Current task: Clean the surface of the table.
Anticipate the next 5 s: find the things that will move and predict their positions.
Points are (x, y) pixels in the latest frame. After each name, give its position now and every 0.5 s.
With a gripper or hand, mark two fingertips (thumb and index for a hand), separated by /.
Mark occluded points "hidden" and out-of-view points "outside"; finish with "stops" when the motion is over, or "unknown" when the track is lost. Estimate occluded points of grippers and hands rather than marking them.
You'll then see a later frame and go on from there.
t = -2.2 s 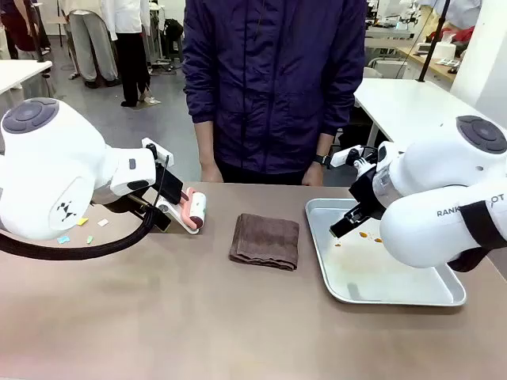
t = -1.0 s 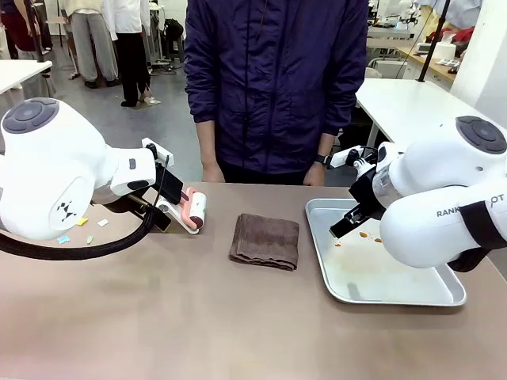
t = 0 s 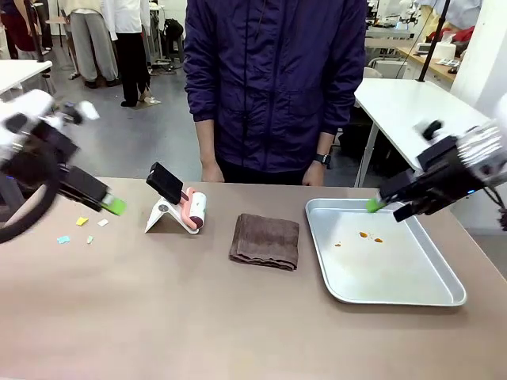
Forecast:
robot's left gripper: (125, 213)/(107, 209) (10, 184)/(11, 202) outside outside outside (47, 147)/(43, 171) (134, 150)/(112, 172) (166, 171)/(141, 195) (165, 172)/(141, 195) (166, 175)/(141, 196) (172, 171)/(148, 192)
robot's right gripper: (393, 218)/(366, 208) (435, 183)/(438, 150) (480, 217)/(486, 184) (478, 220)/(484, 187) (473, 219)/(477, 187) (392, 191)/(377, 170) (310, 215)/(285, 201) (303, 226)/(276, 211) (301, 227)/(274, 213) (299, 235)/(269, 223) (304, 243)/(270, 230)

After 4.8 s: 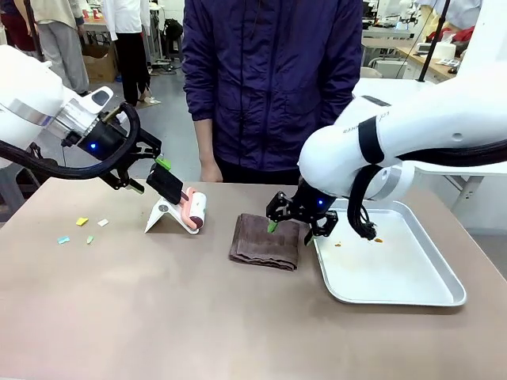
pink lint roller with black handle: (179, 197) (179, 197) (179, 197) (179, 197) (179, 197) (179, 197) (181, 195) (181, 194) (177, 172) (131, 153) (72, 156)
brown cloth: (265, 241) (265, 241) (265, 241) (265, 241) (265, 241) (264, 241) (264, 241) (264, 240) (253, 204) (251, 152) (333, 185)
robot's left gripper: (170, 170)/(146, 191) (170, 173)/(147, 194) (170, 174)/(147, 194) (171, 174)/(148, 194) (172, 179)/(157, 192) (171, 181)/(164, 187) (170, 182)/(165, 186) (170, 181)/(165, 185) (167, 160)/(163, 166) (113, 141)/(113, 149) (14, 147)/(18, 156)
robot's right gripper: (302, 242)/(269, 230) (297, 240)/(264, 226) (300, 245)/(268, 232) (301, 246)/(268, 235) (292, 249)/(275, 244) (287, 246)/(278, 243) (282, 244)/(280, 243) (282, 243)/(279, 242) (262, 200)/(260, 199) (256, 122)/(255, 120) (353, 179)/(354, 177)

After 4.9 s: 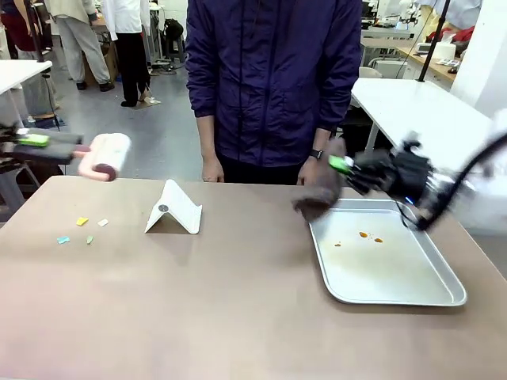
pink lint roller with black handle: (78, 153) (49, 168) (21, 182) (10, 188) stops
brown cloth: (322, 183) (373, 193) (424, 203) (444, 208) (444, 210) (444, 210) (444, 210) (439, 211) (424, 211) (409, 222) (394, 237)
hand on the left: (222, 181)/(215, 188) (221, 181)/(214, 188) (220, 181)/(213, 188) (218, 181)/(212, 188) (217, 181)/(211, 188) (216, 181)/(210, 188) (215, 182)/(209, 189) (214, 182)/(209, 190) (215, 183)/(209, 191) (215, 184)/(209, 192) (211, 186)/(205, 195)
hand on the right: (299, 184)/(304, 189) (298, 184)/(303, 189) (297, 184)/(302, 189) (296, 184)/(301, 188) (297, 180)/(305, 186) (309, 162)/(328, 172) (316, 151)/(343, 164) (318, 150)/(347, 163) (320, 151)/(350, 165) (320, 154)/(349, 168) (306, 158)/(320, 168)
robot's left gripper: (40, 143)/(43, 153) outside outside outside stops
robot's right gripper: (333, 169)/(334, 167) (424, 185)/(426, 183) (468, 191)/(470, 189) (459, 194)/(461, 191) (459, 194)/(461, 191) (459, 194)/(461, 191) (459, 194)/(461, 191) (459, 194)/(461, 192) (429, 193)/(430, 191) (420, 216)/(418, 215) (399, 232)/(397, 231)

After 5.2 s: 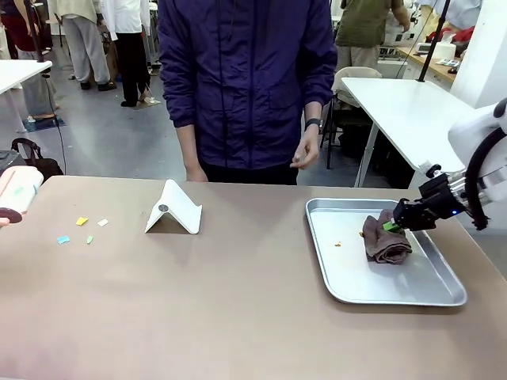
brown cloth: (387, 239) (373, 239) (349, 242) (345, 241) (363, 237) (377, 234) (380, 234) (417, 204) (445, 188) (460, 192) (475, 196)
hand on the left: (208, 188)/(202, 197) (202, 191)/(196, 199) (197, 204)/(191, 214) (196, 194)/(191, 204) (199, 189)/(194, 199) (208, 189)/(202, 198) (219, 189)/(213, 199) stops
hand on the right: (293, 161)/(292, 166) (301, 184)/(306, 188) (305, 197)/(310, 205) (303, 188)/(307, 194) (296, 185)/(301, 192) (299, 186)/(306, 193) (312, 187)/(318, 194) stops
robot's right gripper: (388, 231)/(386, 230) (371, 232)/(369, 231) (343, 236)/(342, 236) (336, 238)/(334, 238) (358, 230)/(357, 230) (387, 231)/(385, 230) (381, 225)/(379, 224) (411, 176)/(411, 174) (487, 168)/(490, 166) (495, 176)/(498, 174) (490, 177)/(492, 175)

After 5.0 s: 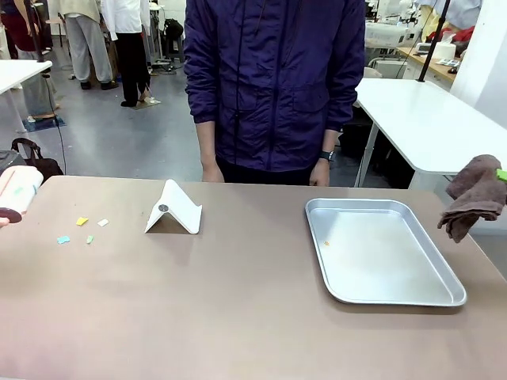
brown cloth: (475, 196) (410, 209) (354, 223) (335, 238) (333, 238) (338, 235) (355, 229) (374, 223) (388, 219) (415, 207) (446, 202)
robot's right gripper: (490, 177)/(492, 175) (410, 189)/(410, 187) (353, 214)/(352, 213) (337, 234)/(336, 233) (328, 238)/(327, 237) (331, 237)/(329, 236) (361, 223)/(359, 222) (393, 220)/(391, 219) (395, 209)/(395, 207) (426, 187)/(428, 184) (465, 185)/(467, 183)

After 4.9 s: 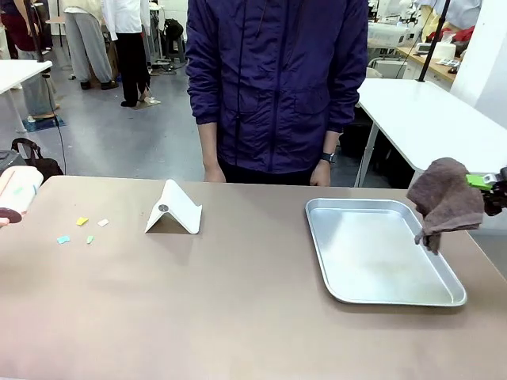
pink lint roller with black handle: (10, 188) (10, 188) (10, 188) (10, 188) (11, 196) (14, 211) (21, 221) (25, 222) (40, 218) (72, 211) (82, 208)
blue paper scrap: (63, 239) (63, 239) (63, 239) (63, 239) (63, 239) (63, 239) (63, 239) (63, 239) hidden (101, 221) hidden
yellow paper scrap: (82, 221) (82, 221) (82, 221) (82, 221) (82, 221) (82, 221) (82, 221) (82, 221) (82, 221) hidden (109, 199)
green paper scrap: (90, 239) (90, 239) (90, 239) (90, 239) (90, 239) (90, 239) (90, 239) (90, 239) (90, 239) hidden (121, 215)
hand on the left: (224, 188)/(218, 198) (226, 188)/(219, 198) (227, 188)/(221, 198) (230, 188)/(223, 197) (234, 186)/(228, 195) (238, 183)/(231, 191) (236, 182)/(230, 190) (226, 184)/(219, 192) (223, 186)/(217, 196) stops
hand on the right: (312, 186)/(318, 192) (312, 186)/(318, 193) (313, 187)/(319, 194) (314, 188)/(321, 196) (319, 188)/(326, 195) (323, 187)/(329, 194) (322, 187)/(329, 193) (311, 187)/(317, 194) (307, 187)/(314, 194) stops
robot's left gripper: outside outside outside outside outside outside outside outside (15, 209)/(12, 216) (53, 201)/(49, 207) (70, 199)/(66, 204)

